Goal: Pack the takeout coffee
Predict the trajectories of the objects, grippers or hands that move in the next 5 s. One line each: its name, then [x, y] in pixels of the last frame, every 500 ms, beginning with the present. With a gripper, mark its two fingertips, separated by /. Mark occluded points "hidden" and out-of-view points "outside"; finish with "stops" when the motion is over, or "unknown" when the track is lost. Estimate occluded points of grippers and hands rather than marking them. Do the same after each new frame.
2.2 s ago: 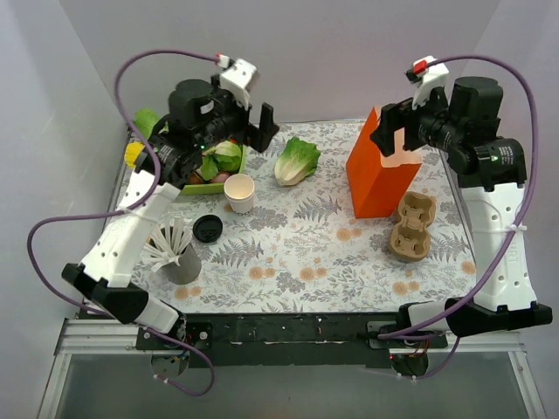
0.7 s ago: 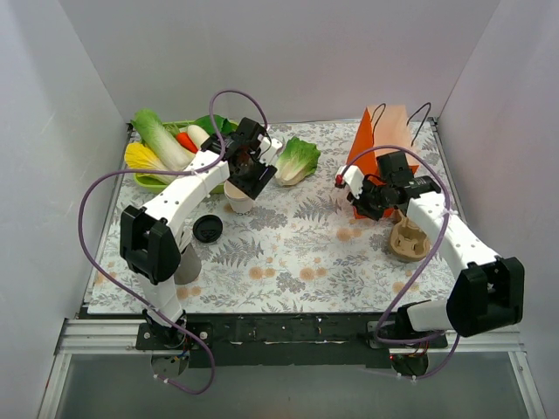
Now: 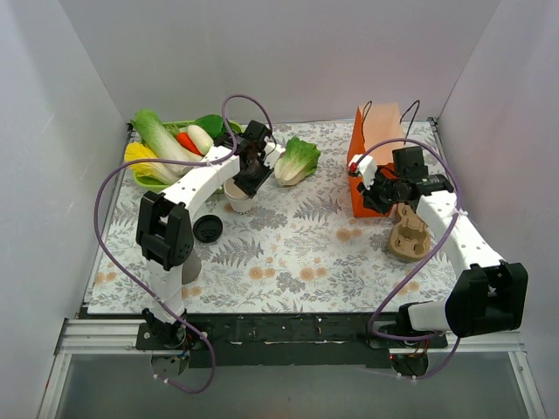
orange paper bag: [382, 161] [382, 161] [383, 161] [383, 161] [383, 161] [383, 161] [383, 161] [383, 160] [376, 154] [367, 149] [367, 147]
robot's left gripper: [248, 194]/[252, 197] [250, 190]/[252, 191] [249, 190]/[251, 191] [250, 188]/[251, 189] [249, 188]/[251, 190] [249, 189]/[250, 190] [239, 178]/[241, 179] [245, 185]/[246, 186] [247, 190]/[249, 191] [250, 186]/[251, 187] [250, 184]/[252, 185]
robot's right gripper: [364, 205]/[365, 204] [363, 209]/[364, 208] [362, 211]/[363, 210] [362, 211]/[363, 210] [362, 211]/[362, 210] [361, 212]/[362, 211] [351, 204]/[352, 203] [318, 193]/[324, 188] [272, 181]/[281, 182] [255, 180]/[264, 182] [257, 181]/[268, 183]

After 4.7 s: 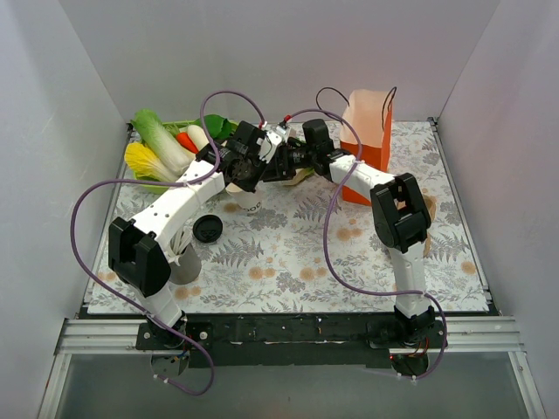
white paper cup: [246, 194] [247, 198] [247, 203] [247, 208] [247, 209] [248, 210] [249, 210] [246, 206] [245, 193] [241, 175] [242, 189]
second white paper cup: [248, 197] [248, 202] [249, 207] [249, 211] [249, 213] [250, 213] [251, 212] [248, 210] [248, 204] [249, 193] [250, 188]
orange paper bag: [365, 148] [368, 147] [371, 147] [375, 147] [375, 147] [374, 143] [371, 140] stops
robot's left gripper: [250, 185]/[252, 186] [250, 182]/[252, 183] [249, 184]/[250, 184] [252, 194]/[257, 197] [255, 206]/[257, 207] [256, 207]/[257, 208] [258, 204]/[259, 204] [255, 202]/[256, 202] [255, 191]/[257, 191] [248, 169]/[249, 170] [239, 184]/[240, 185]
robot's right gripper: [255, 178]/[263, 180] [259, 185]/[270, 186] [260, 188]/[271, 186] [269, 197]/[280, 192] [273, 204]/[284, 198] [269, 204]/[281, 201] [261, 201]/[272, 203] [260, 200]/[272, 202] [260, 203]/[274, 204] [261, 201]/[274, 199] [271, 201]/[281, 191]

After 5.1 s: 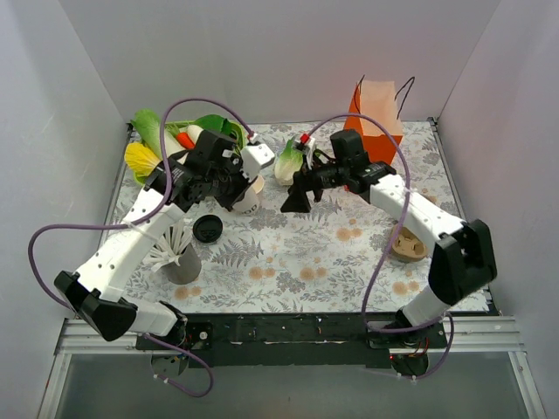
white paper cup: [243, 196] [278, 237] [296, 238] stops
robot's left gripper: [243, 196]/[244, 197] [280, 239]/[280, 240] [297, 242]/[298, 243] [299, 238]/[301, 249] [273, 184]/[274, 185] [250, 217]/[251, 218] [249, 211]/[250, 211] [252, 209]/[253, 210] [228, 220]/[243, 233] [212, 234]/[222, 240] [214, 233]/[221, 237]
robot's right gripper: [281, 208]/[288, 192] [338, 210]/[354, 192] [348, 215]/[366, 197] [348, 217]/[366, 198] [346, 206]/[364, 187] [346, 195]/[364, 175] [347, 189]/[364, 167] [348, 191]/[367, 169] [347, 203]/[365, 181] [341, 212]/[357, 193] [342, 213]/[358, 194]

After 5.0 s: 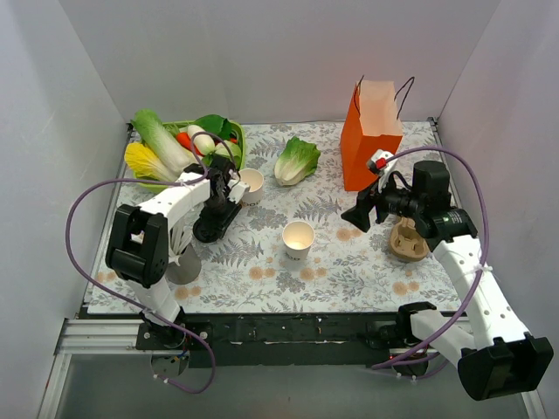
black cup lid: [207, 229] [207, 229] [206, 229] [206, 228] [206, 215] [246, 210] [293, 210] [307, 229] [302, 233] stops
robot's left gripper: [214, 233]/[221, 237] [215, 231]/[220, 234] [215, 233]/[219, 234] [216, 234]/[217, 235] [216, 222]/[217, 222] [240, 199]/[241, 199] [292, 213]/[293, 213] [306, 228]/[306, 228] [298, 231]/[298, 231] [295, 231]/[295, 231] [292, 232]/[292, 232]
robot's right gripper: [342, 213]/[358, 194] [342, 216]/[359, 197] [343, 216]/[360, 197] [343, 216]/[360, 197] [343, 216]/[360, 197] [340, 218]/[355, 200] [337, 220]/[350, 201] [336, 224]/[347, 204] [329, 230]/[339, 209] [323, 233]/[332, 213] [309, 231]/[317, 210]

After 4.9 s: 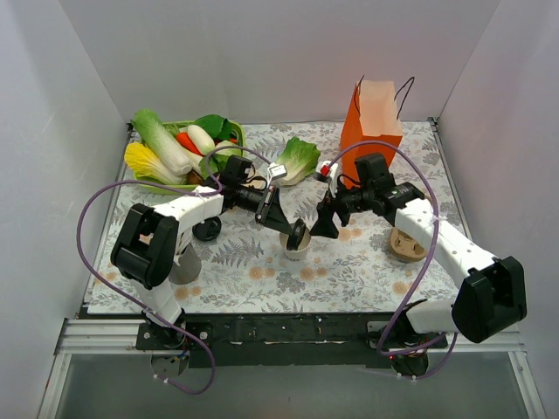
black cup lid: [296, 235] [309, 240] [330, 270] [330, 269] [330, 268] [331, 266] [328, 259] [308, 230] [299, 229] stops
robot's left gripper: [292, 232]/[292, 232] [291, 231]/[292, 230] [280, 226]/[285, 227] [268, 216]/[279, 223] [263, 213]/[275, 222] [262, 213]/[275, 222] [260, 214]/[273, 223] [254, 212]/[269, 228] [262, 208]/[277, 225] [271, 214]/[285, 230] [275, 215]/[289, 230]
robot's right gripper: [310, 231]/[318, 210] [300, 234]/[307, 212] [309, 235]/[314, 210] [338, 290]/[330, 264] [340, 289]/[333, 277] [339, 286]/[336, 280] [338, 273]/[338, 273] [309, 236]/[309, 236] [299, 227]/[299, 227] [302, 230]/[302, 230] [305, 225]/[305, 225]

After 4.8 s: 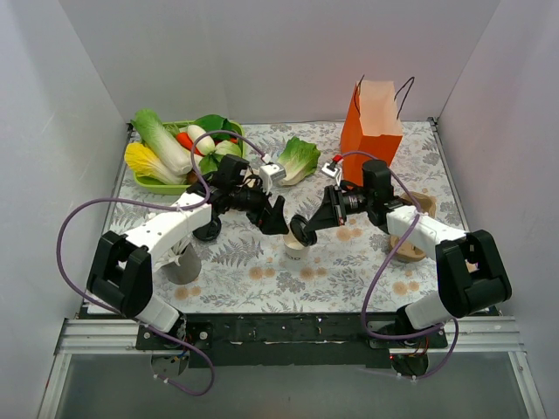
robot's left gripper: [275, 215]/[289, 231] [277, 215]/[291, 229] [278, 217]/[291, 230] [276, 222]/[290, 235] [275, 224]/[289, 236] [275, 227]/[289, 240] [278, 228]/[290, 241] stops
robot's right gripper: [304, 227]/[304, 227] [305, 224]/[305, 224] [307, 223]/[307, 223] [307, 224]/[307, 224] [310, 223]/[311, 223] [311, 224]/[312, 224] stops

